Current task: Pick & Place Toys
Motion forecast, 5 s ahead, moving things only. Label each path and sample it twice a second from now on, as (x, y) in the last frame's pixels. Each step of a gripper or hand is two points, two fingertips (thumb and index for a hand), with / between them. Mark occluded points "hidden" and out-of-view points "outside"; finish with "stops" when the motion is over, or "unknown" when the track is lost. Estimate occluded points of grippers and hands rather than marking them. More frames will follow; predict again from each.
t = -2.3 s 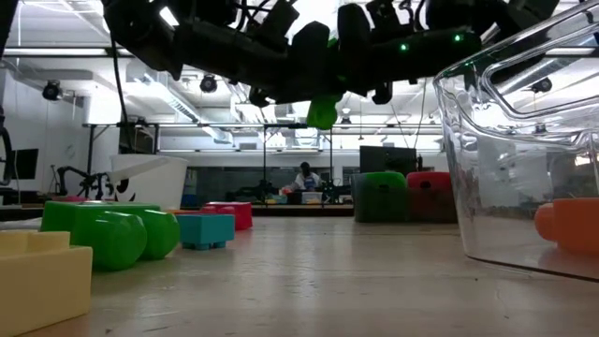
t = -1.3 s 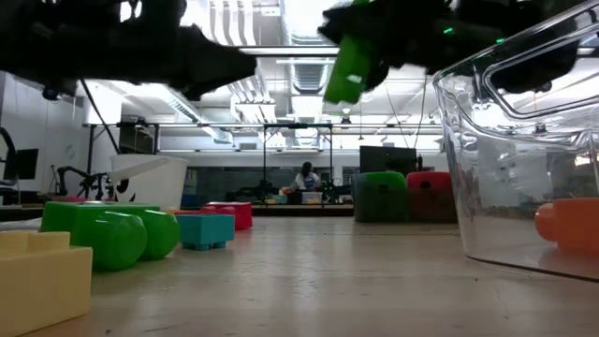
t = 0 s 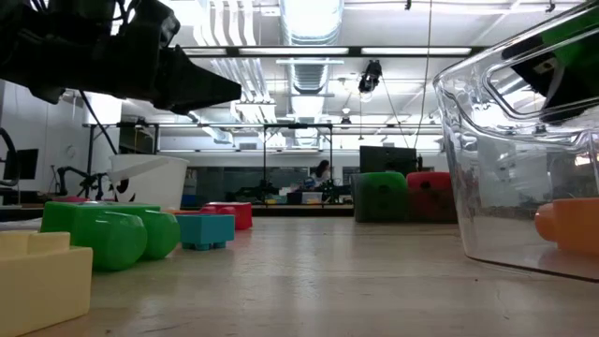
red block: (227, 216) (227, 216) (227, 216) (227, 216) (230, 216) (236, 216) (240, 216) (249, 214) (302, 207) (304, 212) (304, 212)
robot's left gripper: (241, 95)/(240, 91) (241, 97)/(240, 92) (248, 118)/(248, 117) (222, 154)/(217, 159) (229, 190)/(218, 197) (243, 209)/(231, 216) (240, 212)/(234, 215) (238, 202)/(233, 204) (257, 174)/(257, 174) (285, 155)/(285, 155) (292, 137)/(301, 130)
robot's right gripper: (589, 106)/(555, 116) outside/(536, 128) outside outside outside outside outside outside outside outside/(438, 6) outside/(431, 15)

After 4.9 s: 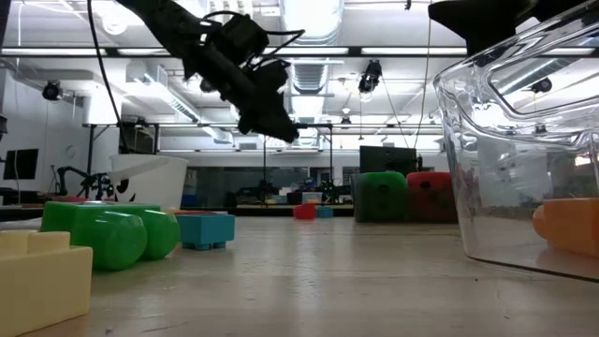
red block: (304, 212) (304, 212) (304, 212) (303, 211) (299, 211) (291, 211) (282, 211) (279, 204) (293, 189) (321, 149) (351, 85)
robot's left gripper: (292, 141)/(298, 136) (300, 155)/(320, 149) (297, 191)/(317, 190) (292, 203)/(312, 202) (277, 206)/(296, 207) (272, 211)/(291, 212) (280, 213)/(289, 212) (282, 205)/(282, 205) (294, 186)/(294, 186) (324, 151)/(324, 151) (351, 87)/(351, 87)
robot's right gripper: outside/(432, 13) outside/(428, 27) outside/(427, 38) outside/(427, 39) outside/(427, 39) outside/(428, 41) outside/(429, 44) outside/(429, 45) outside/(430, 46) outside/(436, 18) outside/(452, 13)

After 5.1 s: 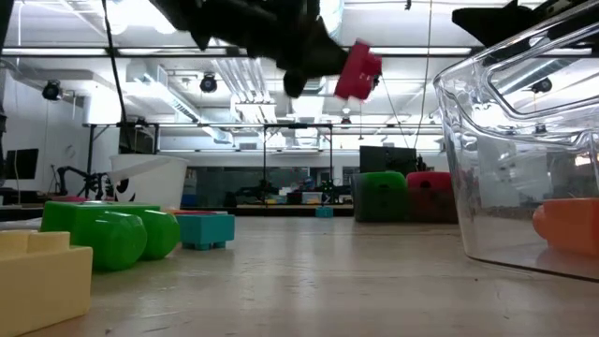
red block: (358, 72) (446, 48) (522, 48) (541, 71) (552, 154) (567, 219) (571, 227) stops
robot's left gripper: (363, 67)/(363, 67) outside (539, 39)/(539, 39) (556, 61)/(559, 58) (548, 72)/(577, 40) (518, 47)/(550, 13) (393, 93)/(407, 83) (315, 146)/(328, 139) (324, 169)/(338, 165) (309, 190)/(325, 188) (316, 192)/(321, 191)
robot's right gripper: outside/(454, 17) outside outside/(467, 2) outside/(467, 6) outside/(464, 12) outside/(465, 10) outside outside outside outside outside

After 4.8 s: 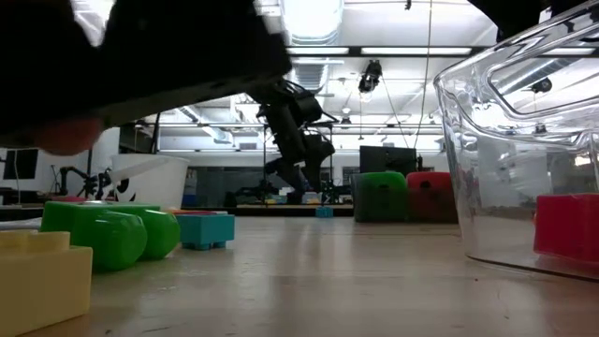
small teal block: (324, 213) (324, 213) (324, 213) (324, 213) (306, 211) (299, 213) (299, 213) (298, 212) (296, 210) (299, 195) (325, 157)
pale yellow block: (42, 283) (42, 283) (42, 283) (42, 283) (21, 275) (21, 275) (16, 276) (6, 279) hidden hidden hidden
human hand: (19, 94)/(73, 140) (84, 19)/(148, 105) (150, 23)/(154, 157) (108, 206)/(129, 264) outside outside (12, 73)/(56, 154) (7, 89)/(13, 215) outside outside outside
robot's left gripper: (305, 192)/(319, 191) (325, 190)/(325, 190) (320, 191)/(320, 191) (320, 204)/(320, 204) (280, 213)/(280, 213) (307, 181)/(308, 181) (300, 196)/(308, 199) (294, 210)/(301, 212) (292, 211)/(296, 212) (294, 198)/(298, 199) (320, 184)/(324, 183)
robot's right gripper: outside outside outside outside outside outside/(463, 2) outside/(463, 3) outside/(463, 4) stops

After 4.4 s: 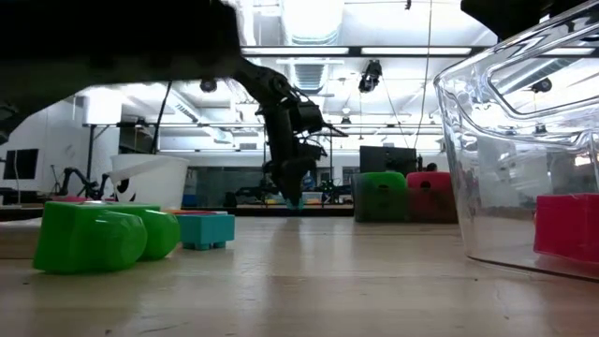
small teal block: (294, 203) (319, 165) (345, 127) (412, 71) (489, 34) (542, 103) (512, 205) (505, 226) stops
robot's left gripper: (291, 201)/(295, 202) (315, 189)/(319, 188) (352, 139)/(356, 135) (362, 78)/(363, 67) (502, 37)/(516, 16) (540, 109)/(556, 93) (540, 112)/(590, 68) outside (328, 54)/(318, 30) (189, 159)/(172, 161) (180, 193)/(155, 202)
robot's right gripper: outside/(463, 6) outside/(463, 7) outside outside outside outside outside outside outside outside outside

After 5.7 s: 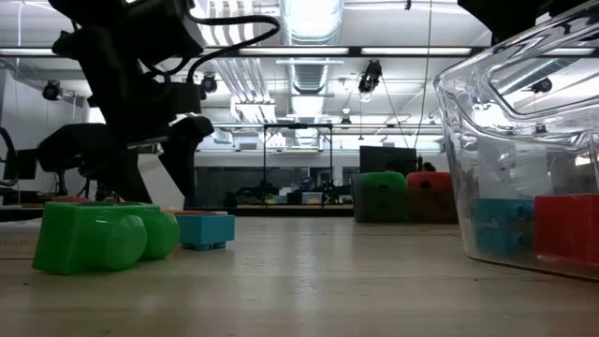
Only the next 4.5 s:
red block: (571, 227) (571, 227) (571, 227) (571, 227) (571, 227) (571, 227) (559, 231) (551, 233) stops
small teal block: (505, 226) (505, 226) (505, 226) (505, 226) (505, 226) (505, 226) (494, 227) (487, 228) stops
golden yellow block: (176, 222) (176, 222) (191, 212) (243, 164) (372, 72) (513, 37) hidden hidden hidden hidden
robot's left gripper: (193, 201)/(152, 219) (184, 224)/(142, 239) (193, 215)/(176, 222) (213, 204)/(199, 212) (370, 84)/(366, 77) (553, 15)/outside (557, 74)/(574, 45) (451, 10)/outside (231, 165)/(212, 171) (212, 194)/(183, 202)

